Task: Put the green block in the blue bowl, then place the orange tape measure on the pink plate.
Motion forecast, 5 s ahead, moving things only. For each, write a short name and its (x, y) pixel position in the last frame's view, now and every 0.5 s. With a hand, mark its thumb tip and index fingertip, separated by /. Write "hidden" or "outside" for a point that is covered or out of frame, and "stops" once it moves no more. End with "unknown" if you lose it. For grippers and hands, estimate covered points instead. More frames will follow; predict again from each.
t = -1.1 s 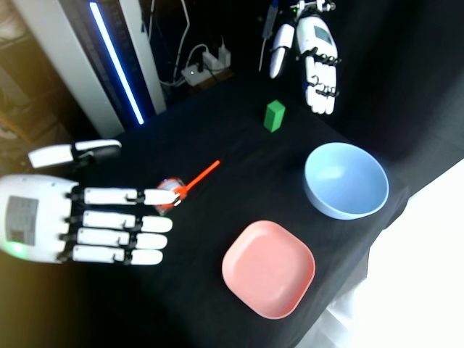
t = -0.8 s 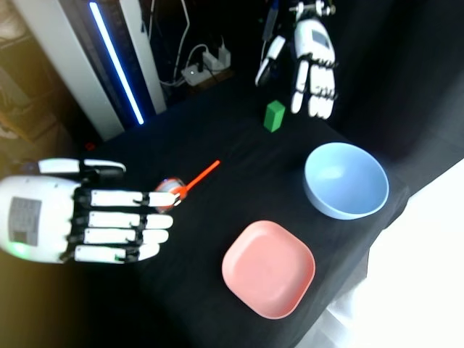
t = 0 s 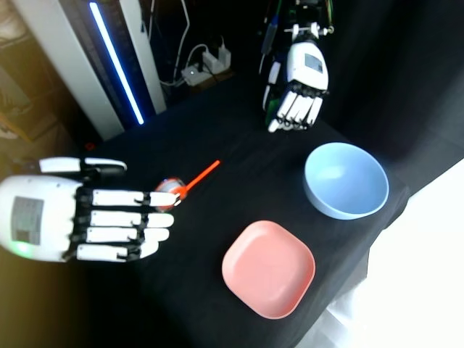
green block: (275, 115) (276, 114) (315, 121) (324, 148) (333, 175) (338, 191) stops
left robot hand: (126, 168)/(179, 199) (128, 168)/(179, 202) (130, 171)/(178, 204) (131, 172)/(179, 205) (133, 173)/(181, 206) (135, 171)/(184, 199) (141, 165)/(191, 181) (155, 162)/(202, 173) (160, 177)/(191, 183) (161, 177)/(191, 185) (164, 173)/(197, 182)
right robot hand: (265, 109)/(270, 130) (267, 105)/(269, 117) (303, 113)/(311, 118) (304, 127)/(324, 143) (305, 142)/(336, 168) (296, 136)/(334, 165) (272, 101)/(310, 120) (266, 81)/(313, 95) (263, 83)/(308, 98) stops

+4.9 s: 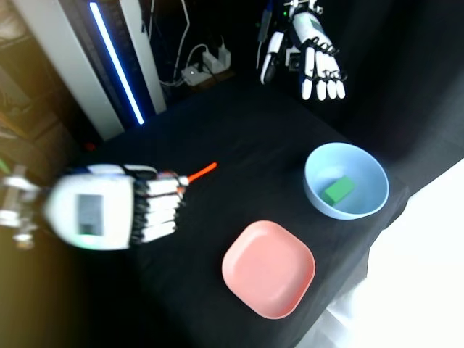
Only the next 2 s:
orange tape measure: (165, 190) (197, 199) (257, 239) (269, 250) (289, 266)
left robot hand: (157, 173)/(188, 181) (190, 173)/(233, 184) (250, 214)/(283, 233) (256, 213)/(334, 249) (242, 152)/(344, 170)

